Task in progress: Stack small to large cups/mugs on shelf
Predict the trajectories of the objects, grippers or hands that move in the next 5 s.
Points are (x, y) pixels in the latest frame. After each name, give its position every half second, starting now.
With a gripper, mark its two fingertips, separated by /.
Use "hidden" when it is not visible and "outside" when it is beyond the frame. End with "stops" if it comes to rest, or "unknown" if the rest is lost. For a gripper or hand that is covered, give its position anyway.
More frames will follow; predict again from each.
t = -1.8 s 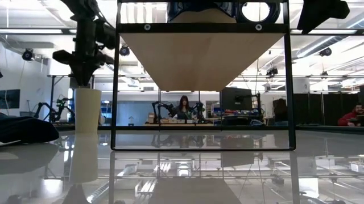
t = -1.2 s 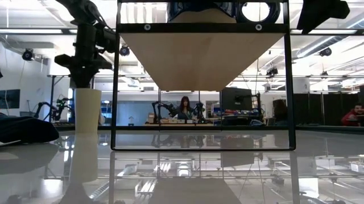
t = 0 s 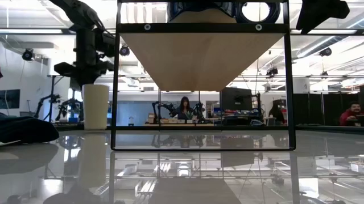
cream cup: (96, 107) (119, 69) (142, 30) (158, 20) hidden hidden hidden hidden hidden hidden hidden
robot's left gripper: (91, 97)/(91, 97) (101, 49)/(101, 49) (131, 29)/(131, 29) (154, 20)/(154, 20) (168, 25)/(168, 25) (175, 25)/(175, 25) (178, 29)/(178, 29) stops
robot's right gripper: (298, 31)/(302, 34) (298, 31)/(301, 34) (297, 31)/(300, 34) (297, 31)/(300, 34) (297, 31)/(300, 34) (297, 31)/(300, 34) (279, 18)/(282, 23) (248, 11)/(251, 18) (229, 20)/(229, 20) (216, 40)/(216, 40) (215, 44)/(215, 44)

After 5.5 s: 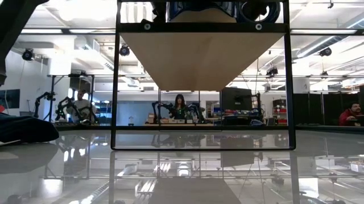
robot's left gripper: (182, 35)/(182, 35) (180, 37)/(185, 31) (182, 28)/(187, 22) (181, 27)/(187, 21) (181, 27)/(186, 21) (175, 19)/(181, 12) (171, 30)/(177, 24) (170, 33)/(176, 27) (167, 31)/(173, 25) outside outside
robot's right gripper: (214, 49)/(214, 49) (215, 51)/(215, 51) (215, 53)/(215, 53) (212, 52)/(212, 52) (210, 49)/(210, 49) (214, 52)/(214, 52) (212, 53)/(212, 53) (208, 50)/(208, 50) (210, 51)/(210, 51) (229, 3)/(229, 3) outside

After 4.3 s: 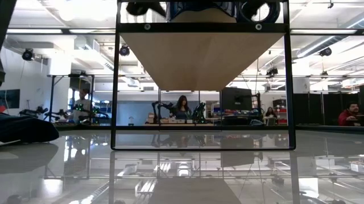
robot's left gripper: (168, 12)/(172, 6) outside outside outside outside (110, 31)/(107, 22) (100, 51)/(98, 43) (91, 65)/(90, 56) (86, 77)/(86, 69) stops
robot's right gripper: (216, 31)/(216, 31) outside outside outside outside outside outside (288, 36)/(288, 36) (282, 54)/(282, 54) stops

